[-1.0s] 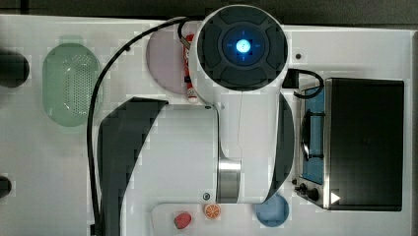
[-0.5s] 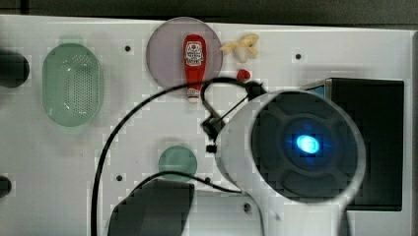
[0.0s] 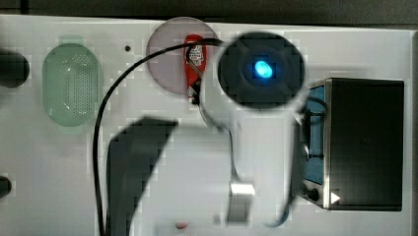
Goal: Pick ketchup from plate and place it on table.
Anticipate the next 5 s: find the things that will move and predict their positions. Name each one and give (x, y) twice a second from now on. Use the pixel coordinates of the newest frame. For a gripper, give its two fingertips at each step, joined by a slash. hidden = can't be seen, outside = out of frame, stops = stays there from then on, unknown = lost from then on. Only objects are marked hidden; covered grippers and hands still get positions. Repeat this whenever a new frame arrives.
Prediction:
red ketchup bottle: (194, 66) hidden hidden (194, 66) (194, 66) (194, 66) hidden hidden (194, 53) hidden hidden
gripper: (237, 134)/(206, 101) (213, 111)/(186, 89) (211, 95)/(182, 85) (215, 80)/(187, 75) (212, 71)/(186, 68) (209, 67)/(184, 65) (206, 63)/(188, 62) (209, 60)/(190, 58) (214, 59)/(191, 55) (238, 72)/(210, 65) (241, 126)/(219, 120)

